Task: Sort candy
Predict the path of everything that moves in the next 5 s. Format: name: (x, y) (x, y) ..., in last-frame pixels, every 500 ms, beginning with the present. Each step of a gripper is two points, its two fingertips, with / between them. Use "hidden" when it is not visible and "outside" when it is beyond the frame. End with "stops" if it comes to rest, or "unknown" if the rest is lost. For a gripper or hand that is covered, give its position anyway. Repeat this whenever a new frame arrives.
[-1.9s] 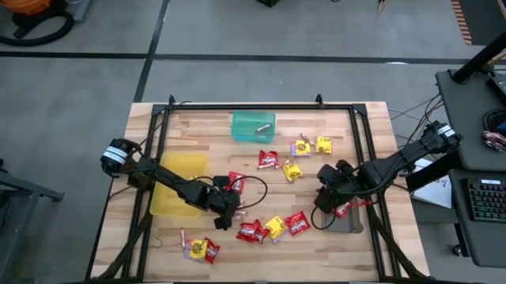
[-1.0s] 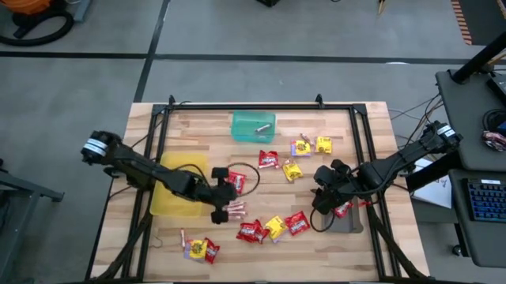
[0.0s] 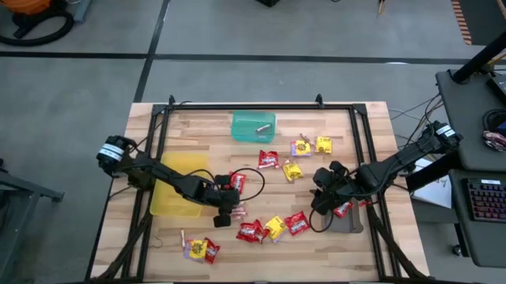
pink candy roll: (236, 204) (240, 199) (243, 194) hidden hidden (250, 122) stops
robot's left gripper: (235, 201)/(235, 207) (234, 204)/(234, 204) (242, 184)/(242, 184) (248, 129)/(248, 129) (251, 120)/(251, 120) (250, 118)/(250, 121) (251, 117)/(251, 120) (257, 136)/(257, 139) (244, 169)/(244, 173) (223, 182)/(223, 186) (219, 181)/(220, 185)
robot's right gripper: (311, 191)/(314, 184) (310, 191)/(314, 184) (309, 191)/(313, 183) (308, 189)/(312, 182) (308, 188)/(312, 181) (308, 188)/(311, 181) (307, 188)/(311, 181) (307, 188)/(310, 181) (305, 185)/(309, 178) (297, 178)/(301, 171) (293, 174)/(298, 169)

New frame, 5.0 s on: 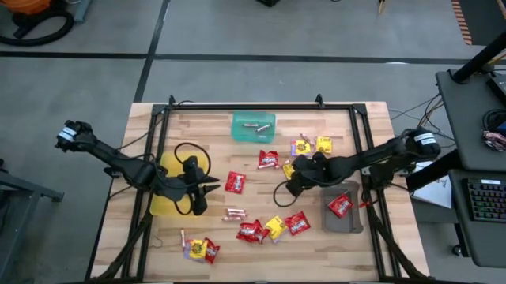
yellow candy packet: (292, 170) (292, 170) (291, 170) (290, 170) (279, 183) (269, 197) (264, 198) (261, 195) (244, 189) hidden hidden
robot's left gripper: (219, 181)/(220, 185) (213, 180)/(213, 184) (214, 181)/(215, 185) (223, 180)/(224, 184) (233, 183)/(234, 190) (256, 189)/(257, 201) (262, 198)/(262, 204) (260, 196)/(260, 196) (211, 175)/(211, 175) (175, 202)/(175, 202) (174, 201)/(174, 203)
robot's right gripper: (293, 174)/(298, 169) (290, 175)/(295, 169) (290, 175)/(293, 171) (290, 174)/(290, 174) (275, 188)/(275, 188) (269, 202)/(269, 202) (268, 203)/(268, 203) (268, 200)/(266, 197) (271, 189)/(270, 182) stops

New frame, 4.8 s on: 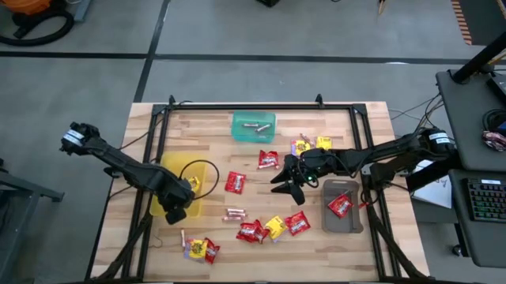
pink candy roll: (269, 166) (269, 166) (269, 166) (269, 166) (269, 166) (269, 166) (268, 167) (268, 171) (258, 159) (249, 142) (251, 133)
robot's left gripper: (171, 206)/(171, 206) (172, 199)/(174, 203) (213, 185)/(214, 190) (234, 181)/(235, 186) (231, 167)/(232, 171) (230, 167)/(231, 172) (229, 167)/(230, 171) (228, 168)/(230, 173) (229, 171)/(231, 175) (229, 170)/(231, 174) (224, 166)/(225, 170)
robot's right gripper: (271, 190)/(271, 183) (271, 190)/(271, 183) (277, 173)/(281, 167) (288, 168)/(289, 160) (284, 168)/(284, 159) (283, 168)/(283, 161) (283, 167)/(283, 167) (276, 174)/(276, 174) (255, 166)/(255, 166) (246, 137)/(246, 137) (250, 126)/(250, 126)

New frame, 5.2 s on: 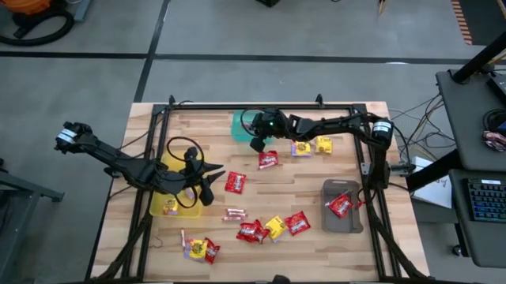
red Skittles packet: (235, 182) (235, 182) (235, 182) (235, 182) (235, 182) hidden hidden (244, 190) stops
robot's left gripper: (223, 167)/(225, 171) (225, 168)/(227, 172) (230, 171)/(235, 179) (237, 175)/(243, 184) (229, 173)/(236, 180) (230, 173)/(235, 179) (233, 177)/(233, 177) (243, 181)/(243, 181) (236, 193)/(236, 193) stops
robot's right gripper: (250, 127)/(251, 126) (250, 128)/(254, 121) (271, 155)/(274, 147) (288, 177)/(290, 168) (287, 176)/(289, 166) (286, 176)/(288, 166) (287, 177)/(289, 167) (281, 178)/(283, 170) (267, 184)/(272, 178) (254, 186)/(258, 180) (248, 189)/(252, 182)

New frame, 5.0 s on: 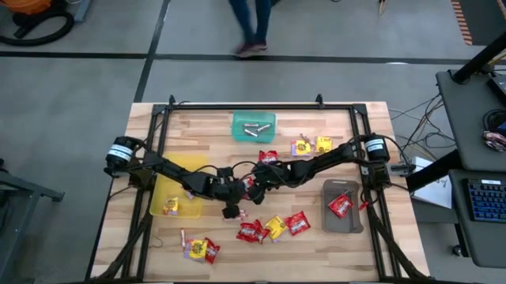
robot's right gripper: (248, 189)/(252, 182) (243, 193)/(246, 187) (245, 191)/(245, 190) (249, 189)/(249, 189) stops

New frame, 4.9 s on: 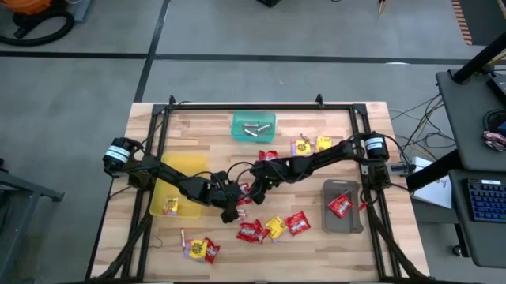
red Skittles packet: (243, 194) (243, 194) (243, 194) (243, 192) (250, 190) (283, 196) (316, 203) (334, 204) (332, 202) (334, 205) hidden
robot's left gripper: (234, 196)/(234, 196) (234, 196)/(234, 196) (234, 196)/(234, 196) (235, 196)/(235, 196) (233, 192)/(233, 192) (237, 189)/(237, 189) (237, 189)/(237, 189) (236, 189)/(236, 189) (235, 198)/(235, 198) (235, 204)/(235, 208) (237, 204)/(237, 211)
robot's right gripper: (249, 188)/(251, 186) (250, 189)/(254, 184) (241, 195)/(245, 189) (242, 192)/(242, 192) (250, 184)/(250, 183) (294, 186)/(295, 186) (340, 195)/(340, 195) (336, 196)/(340, 195) (326, 195)/(332, 191) (308, 192)/(312, 186) (304, 196)/(307, 189)

